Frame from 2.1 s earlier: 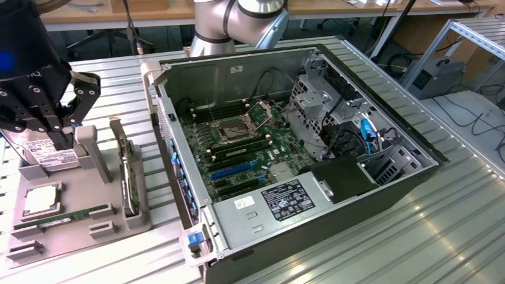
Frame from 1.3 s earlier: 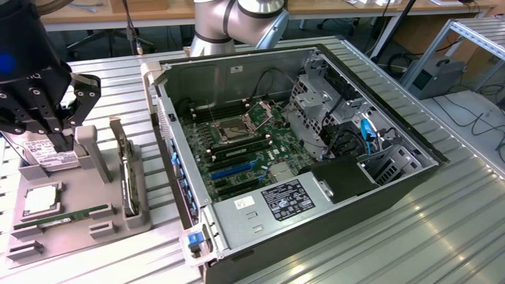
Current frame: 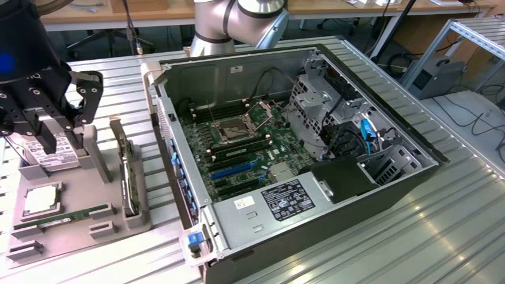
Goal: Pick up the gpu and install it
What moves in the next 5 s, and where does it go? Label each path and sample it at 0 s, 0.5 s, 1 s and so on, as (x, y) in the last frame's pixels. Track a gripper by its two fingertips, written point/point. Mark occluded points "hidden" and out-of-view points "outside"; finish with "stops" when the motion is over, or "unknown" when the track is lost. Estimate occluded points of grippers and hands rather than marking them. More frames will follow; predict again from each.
gripper: (76, 145)/(57, 148) (83, 143)/(48, 149) (84, 143)/(48, 149) (86, 145)/(51, 151) (86, 146)/(52, 152) (87, 148)/(53, 154) (88, 149)/(53, 155) (88, 150)/(54, 156) stops

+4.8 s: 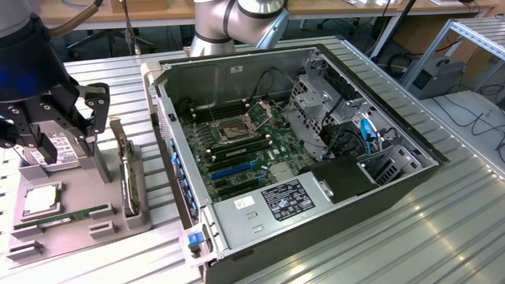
gripper: (89, 152)/(56, 158) (90, 153)/(56, 159) (91, 156)/(58, 162) (94, 161)/(62, 167) (96, 165)/(65, 171) (97, 166)/(65, 172) stops

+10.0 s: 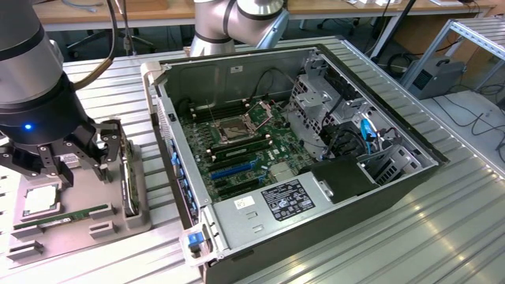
gripper: (102, 176)/(72, 182) (102, 176)/(73, 183) (102, 177)/(73, 183) (103, 178)/(74, 184) (103, 178)/(74, 185) (103, 179)/(74, 185) (104, 180)/(75, 186) (104, 180)/(76, 187) (106, 181)/(78, 187) (111, 180)/(83, 186) (113, 180)/(85, 186)

